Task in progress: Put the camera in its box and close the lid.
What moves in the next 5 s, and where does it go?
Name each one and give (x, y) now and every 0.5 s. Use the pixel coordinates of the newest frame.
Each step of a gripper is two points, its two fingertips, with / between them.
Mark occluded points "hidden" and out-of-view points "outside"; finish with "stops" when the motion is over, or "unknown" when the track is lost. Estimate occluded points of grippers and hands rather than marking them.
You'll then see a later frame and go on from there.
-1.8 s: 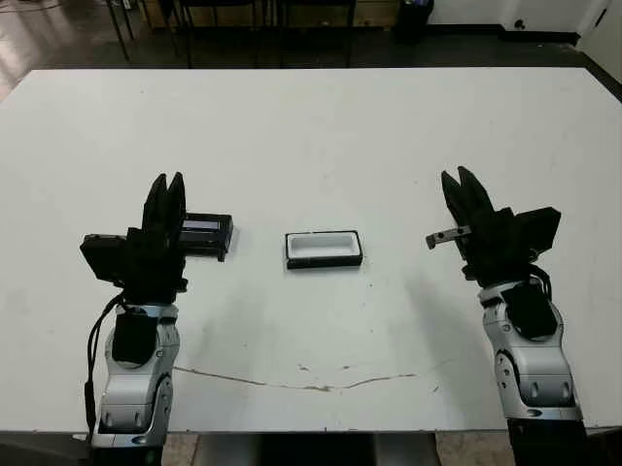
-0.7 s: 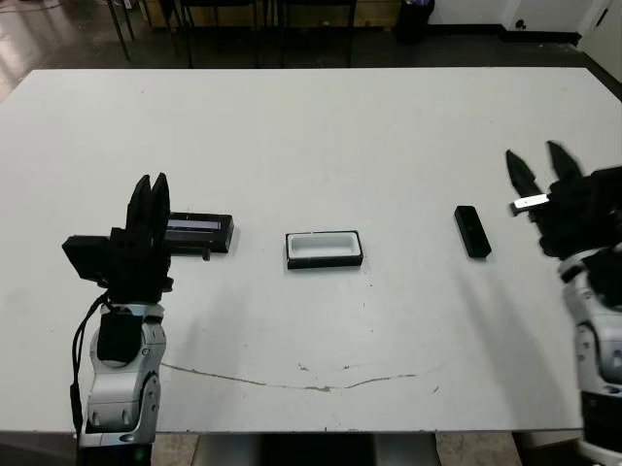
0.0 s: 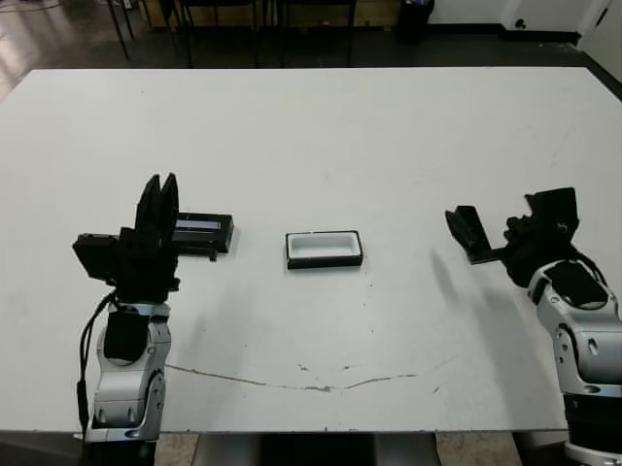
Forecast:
small black camera: (472, 231) (472, 231) (472, 231) (472, 231) (472, 231) (472, 231) (479, 230) (489, 189) (438, 151) (378, 177) (355, 203)
left gripper: (156, 175)/(173, 173) (158, 181)/(174, 180) (159, 183)/(175, 181) (159, 183)/(175, 182) (159, 184)/(176, 183) (159, 188)/(175, 187) (159, 190)/(174, 189) (158, 190)/(174, 189) (159, 192)/(175, 191) stops
right gripper: (446, 211)/(526, 195) (439, 209)/(516, 207) (433, 217)/(511, 213) (433, 224)/(508, 222) (432, 230)/(505, 232) (449, 231)/(496, 233) (465, 231)/(500, 229) (475, 194)/(509, 188) (432, 162)/(456, 143) (378, 190)/(385, 161) (357, 215)/(358, 184)

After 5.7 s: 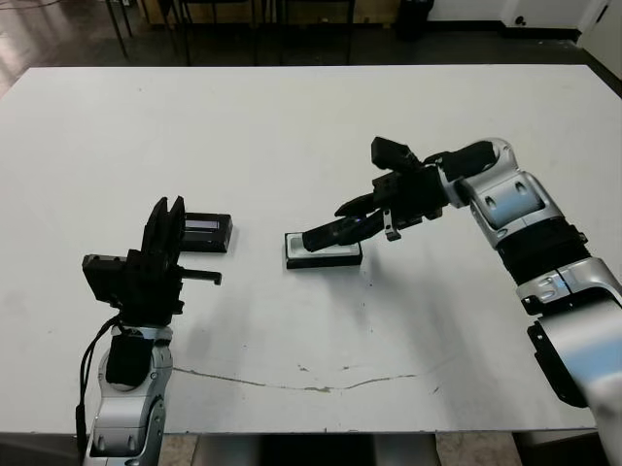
small black camera: (334, 233) (336, 235) (335, 238) (330, 240) (325, 243) stops
left gripper: (164, 197)/(181, 196) (165, 198)/(181, 197) (165, 200)/(181, 199) (166, 202)/(182, 201) (167, 204)/(182, 203) (167, 206)/(183, 205) (166, 206)/(182, 205) (166, 208)/(182, 207) (166, 209)/(182, 208) (155, 203)/(171, 201) (115, 99)/(134, 108)
right gripper: (337, 244)/(334, 215) (340, 246)/(337, 218) (339, 249)/(336, 221) (335, 252)/(332, 223) (331, 255)/(327, 226) (325, 257)/(321, 228) (325, 256)/(322, 222) (335, 240)/(342, 190) (355, 191)/(400, 140) (384, 185)/(414, 158) (392, 178)/(403, 167)

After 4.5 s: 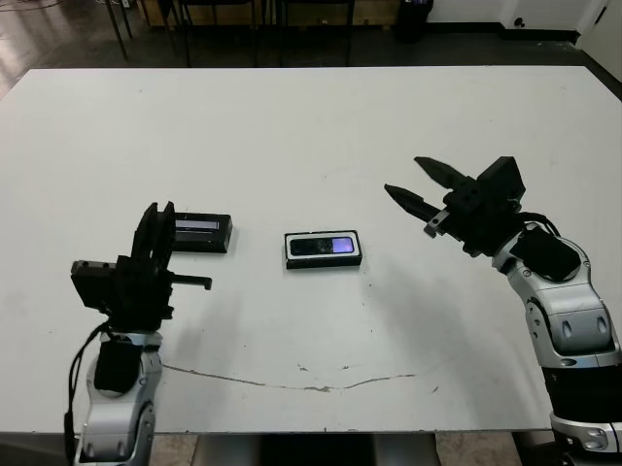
black box lid: (191, 232) (191, 232) (191, 232) (191, 232) (189, 232) (184, 236) (181, 244) (189, 260) (188, 264) (188, 264) (192, 268)
left gripper: (155, 203)/(171, 201) (115, 99)/(134, 108) (172, 107)/(180, 114) (195, 169)/(200, 179) (185, 192)/(190, 202) (170, 208)/(175, 217) (156, 222)/(161, 232) (172, 239)/(179, 249) (164, 248)/(170, 257) (148, 256)/(154, 265) (148, 266)/(155, 276)
right gripper: (384, 185)/(414, 158) (392, 178)/(403, 167) (402, 182)/(413, 171) (404, 212)/(414, 201) (403, 222)/(412, 211) (401, 226)/(411, 215) (400, 228)/(410, 217) (398, 227)/(408, 217) (396, 228)/(405, 217) (393, 226)/(403, 215) (391, 227)/(400, 215)

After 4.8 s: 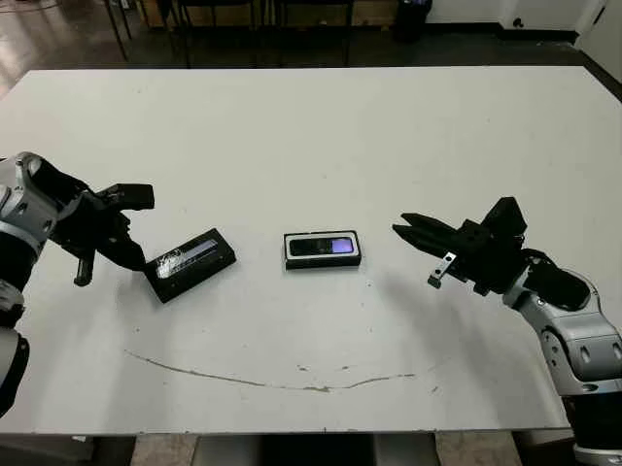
black box lid: (188, 264) (199, 274) (201, 277) (201, 277) (201, 277) (201, 277) (201, 277) (201, 277) (201, 277) (202, 276) (207, 274)
left gripper: (139, 260)/(145, 270) (162, 275)/(169, 284) (160, 274)/(166, 283) (105, 236)/(112, 246) (137, 191)/(152, 195) (148, 219)/(187, 236) (159, 246)/(222, 278) (162, 264)/(233, 295) (160, 272)/(230, 297) (167, 278)/(227, 296) (177, 281)/(231, 289)
right gripper: (392, 226)/(400, 215) (390, 228)/(398, 217) (389, 228)/(398, 217) (388, 228)/(397, 217) (389, 228)/(398, 217) (387, 232)/(396, 221) (386, 235)/(394, 225) (385, 239)/(393, 228) (385, 242)/(393, 230) stops

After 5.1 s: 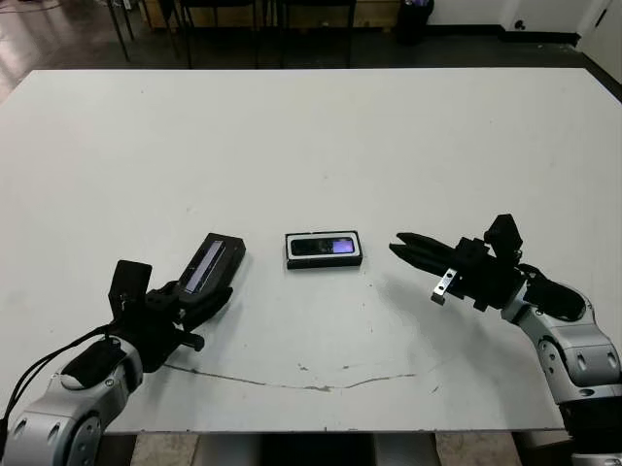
black box lid: (209, 273) (202, 236) (246, 208) (260, 217) (260, 202) (270, 210) (286, 221) (302, 231) (311, 235) (324, 241) (330, 246)
left gripper: (179, 282)/(232, 287) (170, 241)/(224, 261) (224, 188)/(244, 240) (238, 196)/(253, 242) (237, 189)/(255, 226) (246, 199)/(264, 234) (260, 210)/(277, 245) (275, 219)/(290, 255) (283, 231)/(292, 269) (296, 231)/(300, 273) (305, 230)/(305, 276)
right gripper: (389, 246)/(397, 234) (398, 234)/(405, 223) (429, 201)/(438, 192) (429, 207)/(437, 200) (425, 215)/(433, 206) (423, 217)/(431, 208) (426, 217)/(434, 208) (430, 218)/(437, 209) (433, 218)/(441, 208) (438, 221)/(445, 211) (439, 223)/(447, 213)

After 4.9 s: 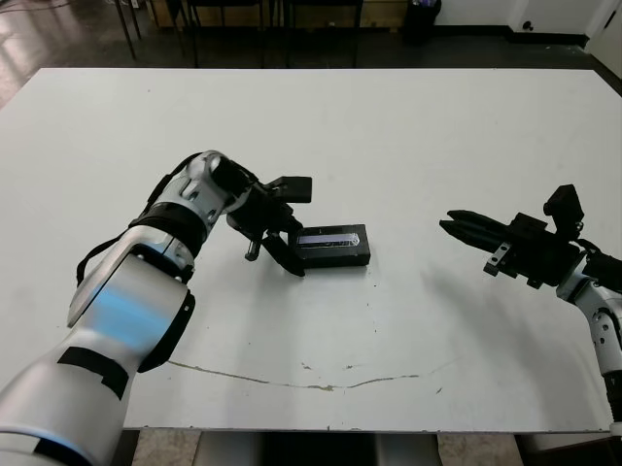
left gripper: (304, 230)/(304, 276) (308, 230)/(306, 277) (301, 218)/(296, 275) (295, 203)/(306, 244) (288, 188)/(315, 213) (291, 183)/(326, 193) (319, 213)/(335, 214) (313, 229)/(328, 232) (308, 230)/(323, 233) (218, 174)/(232, 171) (149, 149)/(164, 147)
right gripper: (439, 222)/(447, 213) (438, 223)/(446, 214) (433, 225)/(441, 216) (429, 219)/(438, 210) (425, 213)/(434, 204) (423, 208)/(432, 199) (426, 207)/(436, 198) (425, 207)/(436, 198) (425, 206)/(435, 197) (428, 192)/(441, 185) (424, 182)/(437, 177)

